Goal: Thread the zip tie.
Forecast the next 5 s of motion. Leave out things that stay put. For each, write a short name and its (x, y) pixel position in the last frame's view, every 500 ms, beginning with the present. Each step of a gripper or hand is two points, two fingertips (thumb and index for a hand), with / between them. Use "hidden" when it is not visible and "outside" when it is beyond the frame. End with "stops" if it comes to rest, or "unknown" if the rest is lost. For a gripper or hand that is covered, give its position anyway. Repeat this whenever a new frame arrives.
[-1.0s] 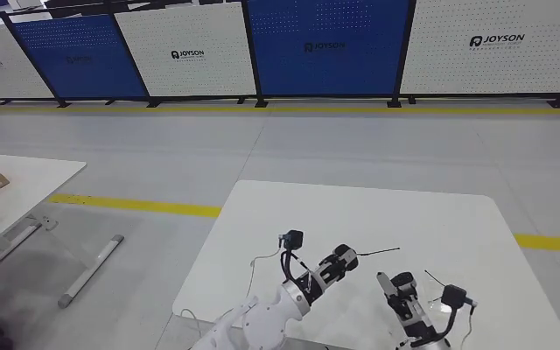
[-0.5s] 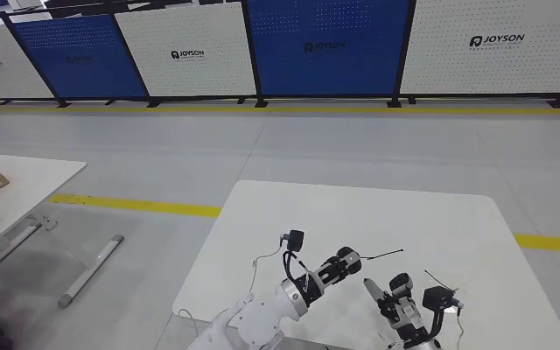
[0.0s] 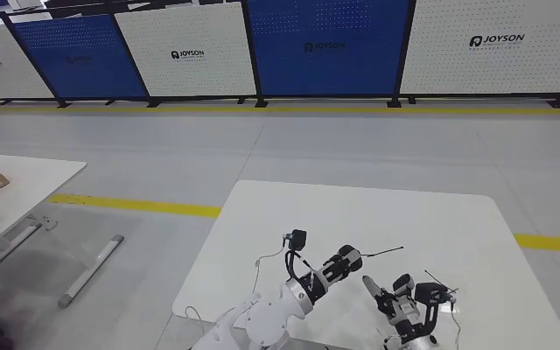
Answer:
black zip tie: (378, 254) (382, 258) (387, 263) (389, 266) (389, 267) (386, 267) (382, 268) stops
robot's left gripper: (360, 249)/(360, 249) (365, 253)/(365, 253) (369, 258)/(369, 258) (371, 261)/(371, 261) (371, 262)/(371, 262) (371, 262)/(371, 262) (373, 262)/(373, 262) (372, 262)/(372, 262) (366, 262)/(375, 260) (372, 263)/(372, 263) (371, 266)/(375, 266)
robot's right gripper: (362, 277)/(399, 276) (362, 273)/(396, 272) (360, 271)/(380, 268) (366, 268)/(381, 266) (367, 267)/(377, 266) (372, 267)/(372, 267) stops

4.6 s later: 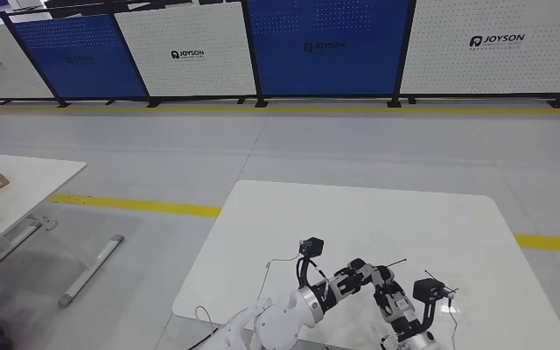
black zip tie: (382, 268) (380, 268) (378, 268) (376, 269) (371, 271) (367, 274) (363, 275) (362, 273) (360, 270) (353, 265) (343, 256)
robot's left gripper: (371, 264)/(373, 264) (373, 266)/(373, 266) (374, 264)/(374, 264) (375, 264)/(375, 264) (375, 263)/(376, 263) (375, 265)/(376, 265) (378, 268)/(379, 268) (379, 268)/(379, 268) (376, 266)/(377, 266) (358, 248)/(358, 248) (348, 245)/(348, 245)
robot's right gripper: (371, 266)/(372, 266) (372, 266)/(372, 266) (369, 268)/(369, 268) (368, 268)/(368, 268) (367, 269)/(367, 269) (367, 269)/(367, 269) (367, 269)/(367, 269) (368, 269)/(368, 269) (367, 268)/(367, 268) (364, 272)/(395, 269) (398, 276)/(427, 274)

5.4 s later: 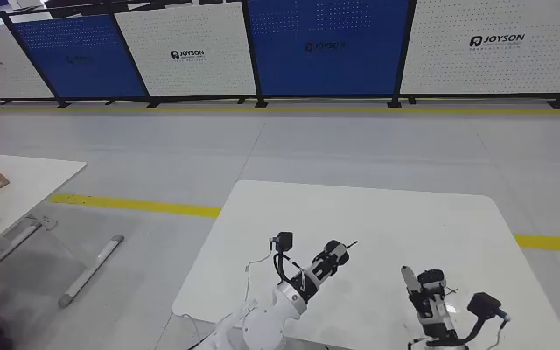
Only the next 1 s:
black zip tie: (338, 253) (313, 240) (301, 236)
robot's left gripper: (345, 243)/(345, 243) (324, 230)/(324, 230) (307, 223)/(307, 223)
robot's right gripper: (403, 268)/(428, 270) (444, 257)/(459, 273) (479, 252)/(489, 273)

